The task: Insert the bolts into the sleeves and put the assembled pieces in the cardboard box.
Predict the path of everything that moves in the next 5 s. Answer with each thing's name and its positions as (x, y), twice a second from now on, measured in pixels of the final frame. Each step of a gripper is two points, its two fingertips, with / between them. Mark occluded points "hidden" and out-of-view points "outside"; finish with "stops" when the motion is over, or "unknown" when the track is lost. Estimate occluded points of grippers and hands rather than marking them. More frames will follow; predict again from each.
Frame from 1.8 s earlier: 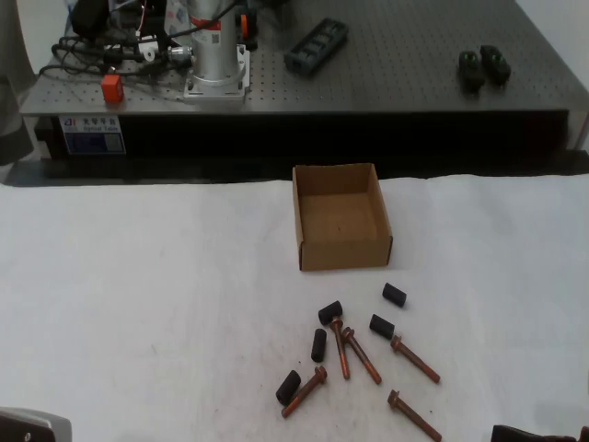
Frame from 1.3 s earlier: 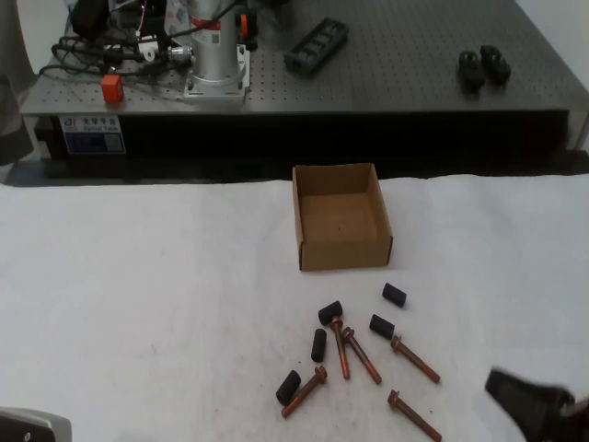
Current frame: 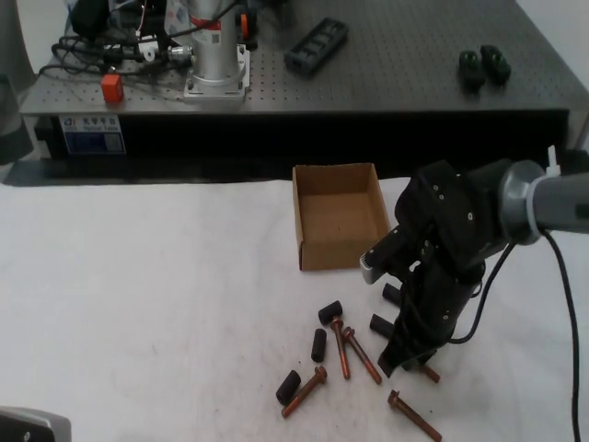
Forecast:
copper bolt: (415, 359) (426, 303) (490, 362) (515, 391) (515, 392) (484, 311) (448, 262) (422, 266) (395, 271) (367, 265) (338, 251)
black sleeve: (288, 387) (288, 387) (288, 387) (288, 387) (285, 386) (290, 360) (310, 336) (335, 326) (360, 315) (358, 290) (338, 254)
left gripper: outside (179, 401)/(204, 419) (254, 377)/(283, 376) (284, 376)/(316, 375) (280, 388)/(300, 391) (284, 365)/(297, 366) (305, 340)/(317, 345) (334, 329)/(342, 340) (362, 317)/(366, 335) (363, 287)/(367, 306) (345, 243)/(351, 260)
right gripper: (407, 367)/(424, 355) (417, 302)/(431, 296) (477, 356)/(482, 343) (501, 383)/(502, 366) (500, 383)/(501, 366) (473, 302)/(477, 287) (439, 255)/(445, 239) (411, 262)/(418, 245) (384, 270)/(390, 250) (396, 261)/(404, 240) (436, 242)/(445, 218)

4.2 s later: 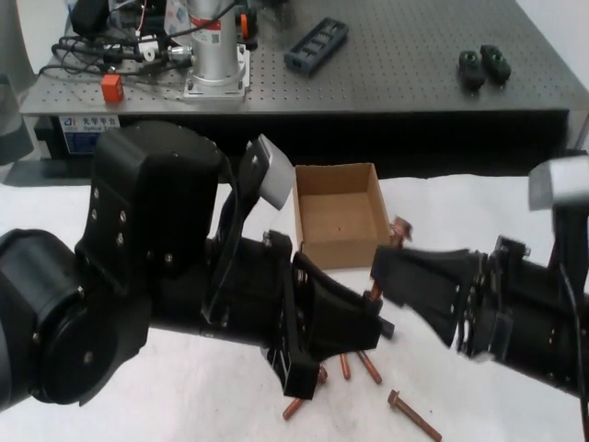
copper bolt: (385, 273) (356, 259) (327, 246) (328, 215) (340, 207) (345, 217) (347, 222) (350, 227) stops
black sleeve: (370, 311) (350, 275) (329, 239) (329, 208) (341, 201) (346, 213) (349, 219) (351, 224) stops
black sleeve: (394, 295) (394, 295) (394, 295) (394, 295) (394, 295) (394, 295) (394, 295) (394, 295) (399, 291) (442, 304) (467, 344)
left gripper: (374, 313)/(376, 333) (356, 269)/(360, 288) (338, 226)/(344, 242) (329, 207)/(338, 214) (335, 208)/(347, 208) (324, 232)/(338, 233) (300, 255)/(317, 259) (276, 278)/(296, 285) (281, 336)/(300, 352) (297, 398)/(317, 413) (300, 385)/(309, 390)
right gripper: (373, 273)/(379, 252) (412, 253)/(420, 231) (452, 234)/(461, 210) (454, 267)/(462, 248) (450, 325)/(454, 308) (438, 340)/(444, 324) (420, 326)/(429, 311) (402, 312)/(414, 297) (396, 300)/(407, 290) (436, 312)/(448, 305) (457, 358)/(461, 343)

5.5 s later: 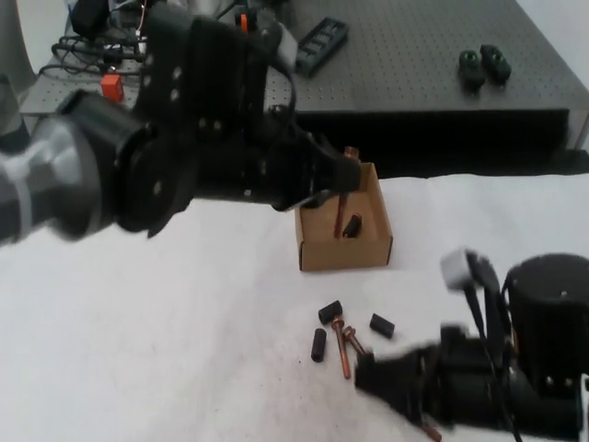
copper bolt: (351, 229) (351, 229) (351, 229) (351, 229) hidden (354, 232) (360, 236) (362, 241) stops
black sleeve: (352, 227) (352, 227) (352, 227) (352, 227) hidden (357, 229) (366, 234) (368, 237) stops
copper bolt: (345, 192) (355, 210) (358, 208) (380, 204) (376, 173) (348, 197) hidden hidden (331, 220) stops
black sleeve: (364, 369) (346, 274) (350, 247) (381, 198) (376, 168) (347, 191) hidden hidden (332, 215) stops
copper bolt: (414, 415) (414, 415) (414, 415) (414, 415) (414, 415) (414, 415) (414, 415) (414, 415) (413, 413) (396, 319) (365, 211)
black sleeve: (318, 345) (318, 345) (318, 345) (318, 345) (318, 345) (318, 345) (307, 329) (282, 288) (279, 276) (315, 325) (328, 336)
left gripper: (352, 166)/(356, 178) (365, 180)/(369, 192) (368, 180)/(372, 193) (366, 189)/(374, 207) (336, 259)/(350, 271) (308, 341)/(329, 345) (299, 334)/(316, 336) (275, 294)/(290, 296) (276, 279)/(288, 282) (322, 311)/(327, 326) (335, 322)/(338, 342)
right gripper: (357, 381)/(362, 365) (335, 287)/(340, 272) (339, 260)/(344, 244) (370, 207)/(376, 192) (369, 180)/(376, 168) (342, 196)/(358, 191) (353, 238)/(376, 229) (380, 353)/(404, 339) (398, 421)/(417, 408) (388, 314)/(399, 301) (359, 200)/(367, 175)

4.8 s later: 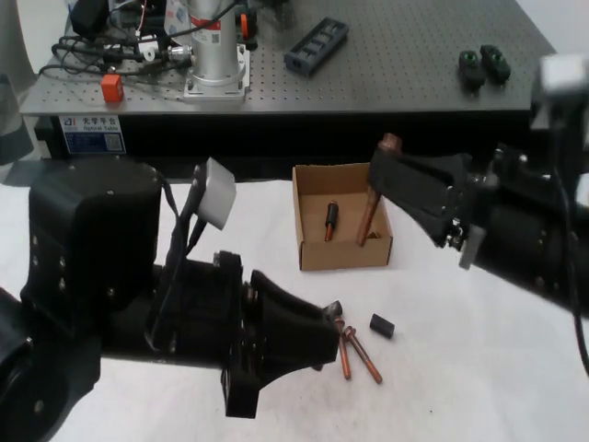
copper bolt: (331, 220) (331, 220) (331, 220) (331, 220) (331, 220) (331, 220) (331, 220) (331, 220) (340, 222) (348, 223) (350, 223)
black sleeve: (332, 215) (332, 215) (332, 215) (332, 215) (332, 215) (332, 215) (332, 215) (332, 215) (341, 217) (349, 219) (351, 220)
copper bolt: (375, 190) (350, 242) (352, 239) (352, 240) (342, 215) (331, 184) (323, 167) (333, 207) (318, 218) (309, 223) hidden
black sleeve: (325, 343) (333, 326) (331, 314) (332, 316) (329, 265) (325, 202) (323, 158) (334, 193) (319, 209) (310, 218) hidden
black sleeve: (382, 326) (382, 326) (382, 326) (382, 326) (382, 326) (382, 326) (382, 326) (382, 326) (382, 326) (384, 327) (442, 292)
left gripper: (331, 329)/(335, 348) (341, 313)/(343, 332) (338, 297)/(341, 318) (339, 300)/(342, 320) (334, 252)/(340, 269) (327, 191)/(336, 205) (323, 152)/(334, 161) (328, 198)/(341, 200) (306, 162)/(325, 164) (280, 176)/(302, 181) (315, 291)/(340, 295)
right gripper: (370, 180)/(377, 157) (341, 230)/(351, 203) (344, 227)/(353, 201) (343, 228)/(353, 202) (366, 242)/(374, 219) (394, 260)/(400, 239) (424, 292)/(428, 274) (457, 385)/(459, 369) (407, 358)/(419, 347) (381, 335)/(395, 328) (438, 299)/(450, 296)

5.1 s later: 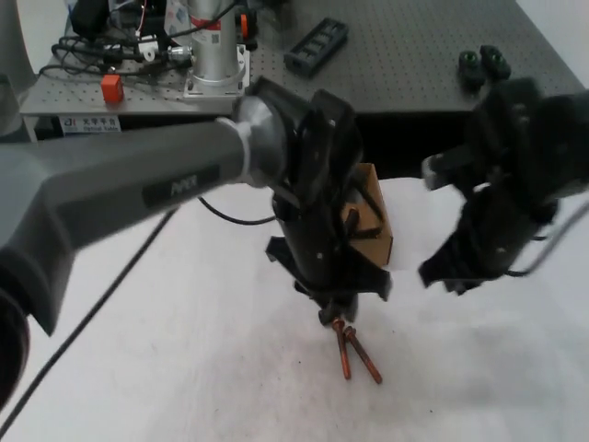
copper bolt: (341, 348) (341, 348) (355, 296) (368, 243) (377, 208) (380, 208) (385, 224) (403, 195) (355, 173) (364, 198) (367, 212)
black sleeve: (456, 284) (525, 302) (467, 309) (408, 317) (373, 302) (375, 266) (383, 248) (403, 190) (354, 168) (364, 188) (367, 211)
left gripper: (325, 315)/(351, 319) (327, 349)/(349, 355) (348, 293)/(363, 301) (370, 236)/(377, 248) (384, 198)/(386, 211) (386, 193)/(389, 206) (388, 195)/(392, 212) (368, 230)/(374, 245) (318, 287)/(339, 284) (314, 315)/(341, 294) (313, 313)/(332, 299)
right gripper: (451, 290)/(463, 288) (520, 310)/(531, 305) (462, 320)/(469, 308) (403, 329)/(407, 312) (366, 314)/(368, 293) (365, 275)/(369, 255) (372, 257)/(377, 238) (394, 198)/(398, 182) (350, 176)/(359, 167) (360, 195)/(373, 190) (372, 194)/(393, 187)

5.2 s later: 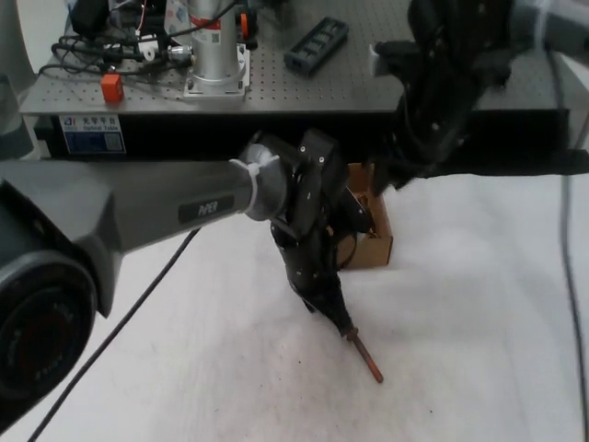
copper bolt: hidden (320, 224) (320, 224) (320, 224) (320, 224) (320, 224) (320, 224) (320, 224) (320, 224) (314, 225) (308, 226)
black sleeve: hidden (320, 223) (320, 223) (320, 223) (320, 223) (320, 223) (320, 223) (320, 223) (320, 223) (314, 224) (307, 224)
copper bolt: (364, 354) (364, 354) (365, 292) (366, 230) (353, 211) (344, 214) (336, 195) (323, 160) (327, 197) (329, 221) (338, 225)
black sleeve: (319, 304) (246, 266) (280, 284) (315, 302) (331, 288) (333, 275) (329, 224) (325, 152) (329, 189) (330, 218) (339, 225)
left gripper: (311, 309)/(327, 300) (240, 273)/(251, 273) (280, 288)/(287, 296) (319, 304)/(322, 319) (334, 289)/(337, 307) (338, 273)/(340, 292) (334, 221)/(338, 238) (326, 149)/(335, 160) (322, 195)/(335, 196) (313, 223)/(334, 223) (307, 226)/(339, 227)
right gripper: (375, 191)/(399, 183) (352, 352)/(372, 336) (354, 285)/(367, 268) (356, 219)/(362, 200) (345, 198)/(353, 173) (336, 203)/(345, 178) (366, 223)/(372, 202) (439, 276)/(442, 256) (473, 342)/(475, 321) outside outside

